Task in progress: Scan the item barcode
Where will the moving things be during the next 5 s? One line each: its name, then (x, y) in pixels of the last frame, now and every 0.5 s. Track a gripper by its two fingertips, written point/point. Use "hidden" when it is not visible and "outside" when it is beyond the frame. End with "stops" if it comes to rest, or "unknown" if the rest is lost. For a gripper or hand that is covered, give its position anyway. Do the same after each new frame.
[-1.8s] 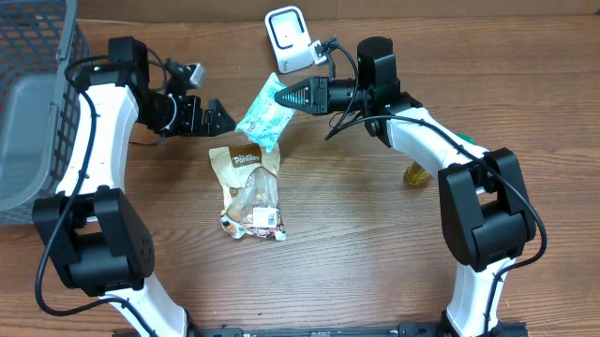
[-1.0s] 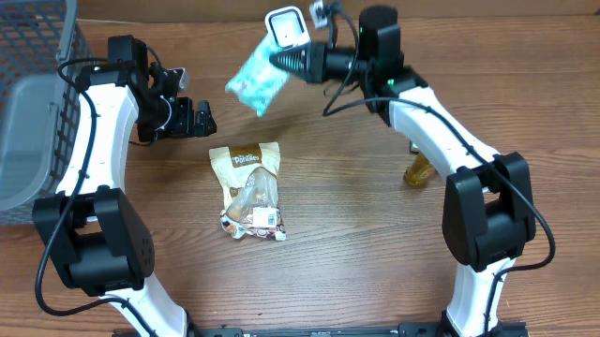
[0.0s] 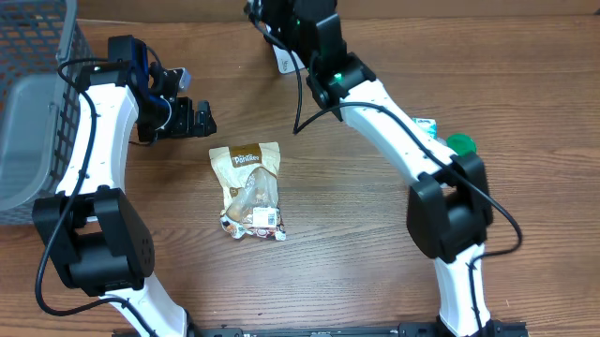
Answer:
teal wipes packet: hidden hidden (284, 14) (285, 18) (286, 23) (311, 53) (334, 91) (345, 151) (350, 157) stops
robot's right gripper: outside (277, 12)/(278, 11) (281, 7)/(281, 7) (282, 25)/(282, 25) (280, 33)/(280, 32) (289, 25)/(289, 25) (335, 98)/(335, 98) (335, 138)/(361, 128) (318, 128)/(357, 120) (304, 145)/(305, 144) (316, 164)/(318, 163)

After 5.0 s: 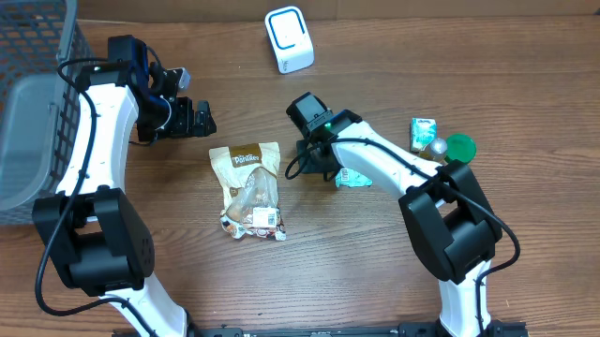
teal wipes packet: (351, 158) (378, 149) (389, 144) stops
beige snack pouch with clear window: (248, 191) (248, 191) (248, 191) (248, 191) (248, 191) (248, 191) (248, 191) (251, 189) (266, 180) (282, 171) (285, 169)
robot's right gripper: (316, 164)/(318, 163) (358, 158)/(359, 158) (367, 147)/(370, 147) (300, 147)/(319, 147) (263, 163)/(290, 161) (235, 176)/(248, 171) (240, 173)/(247, 171) (251, 173)/(253, 172) (292, 161)/(295, 160) (297, 163)/(302, 163) (312, 189)/(318, 189)

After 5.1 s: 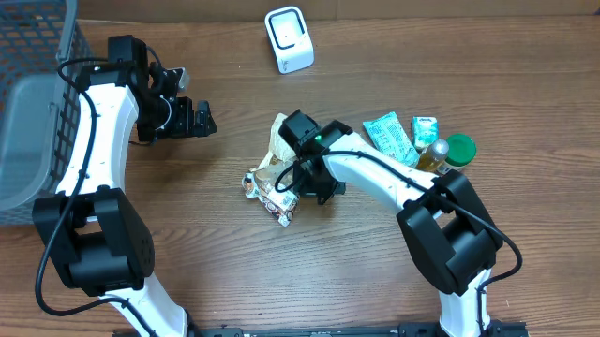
beige snack pouch with clear window: (285, 168) (278, 164) (278, 164) (278, 164) (278, 164) (278, 164) (278, 164) (278, 164) (276, 180) (274, 192) (274, 192)
robot's right gripper: (310, 194)/(316, 194) (264, 209)/(274, 208) (270, 161)/(277, 160) (279, 167)/(286, 166) (269, 170)/(282, 169) (266, 174)/(280, 173) (251, 165)/(257, 164) (285, 166)/(285, 166) (282, 187)/(284, 187) (262, 198)/(268, 197) (294, 175)/(322, 175)

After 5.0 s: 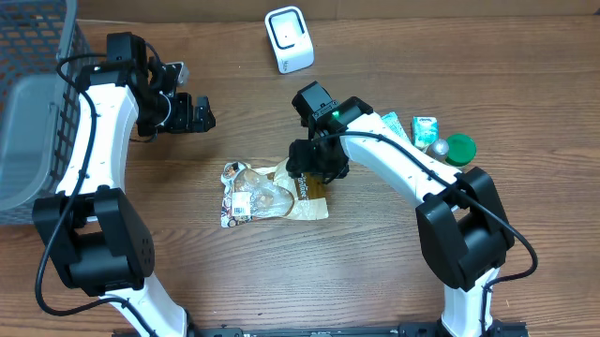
robot's left gripper: (174, 127)/(214, 123) (194, 153)/(227, 147) (216, 185)/(237, 181) (224, 187)/(248, 186) (225, 189)/(249, 188) (226, 189)/(249, 188) (226, 188)/(249, 187) (224, 186)/(250, 185) (221, 185)/(252, 184) (221, 185)/(253, 184) (220, 173)/(255, 171)
robot's right gripper: (294, 175)/(322, 175) (295, 175)/(329, 174) (294, 174)/(330, 173) (294, 175)/(329, 174) (291, 185)/(323, 184) (280, 185)/(303, 188) (275, 181)/(296, 186) (272, 186)/(285, 189) (279, 179)/(286, 181) (280, 177)/(287, 179) (277, 172)/(282, 173)

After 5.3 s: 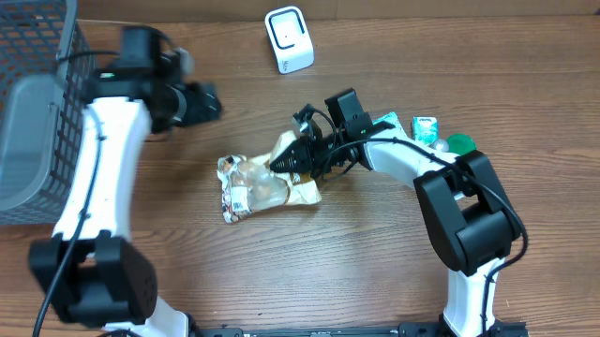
beige snack pouch with clear window: (269, 180) (288, 88) hidden hidden hidden hidden (270, 10) (270, 13) hidden hidden (288, 105)
robot's left gripper: (179, 117)/(218, 106) (115, 118)/(158, 97) stops
robot's right gripper: (274, 167)/(278, 168) (290, 69)/(297, 65) (291, 14)/(297, 8) (288, 1)/outside outside (284, 17)/(290, 11) (281, 32)/(287, 26) (278, 41)/(286, 33) (276, 34)/(284, 27) (278, 20)/(286, 16) (290, 118)/(301, 115)

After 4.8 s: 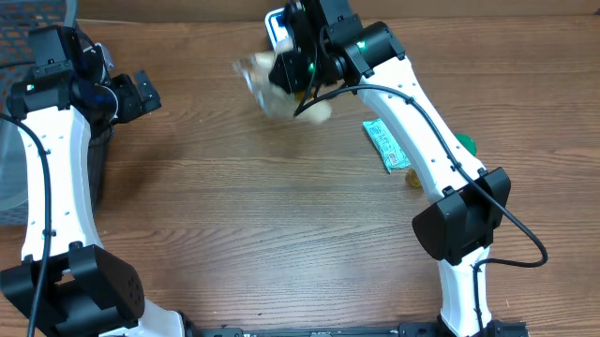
teal wipes packet: (391, 141) (391, 141) (391, 141) (391, 141) (391, 141) (391, 141) (391, 141) (393, 140) (396, 137) (406, 131) (409, 129)
beige snack pouch with clear window: (283, 85) (295, 134) (305, 139) (310, 155) (315, 175) (318, 192) (318, 192) (330, 185) (352, 175) (366, 165) (367, 163)
small teal tissue pack: hidden hidden hidden hidden (424, 132) (424, 132) (424, 132) (426, 129) (430, 125) (435, 119) (437, 117)
robot's right gripper: (276, 83)/(286, 80) (306, 123)/(326, 118) (324, 107)/(349, 102) (305, 105)/(306, 105) (321, 153)/(326, 152) (295, 171)/(308, 171) (247, 197)/(264, 190) (256, 206)/(272, 197) (299, 189)/(318, 182) (323, 168)/(346, 165) (292, 151)/(333, 147)

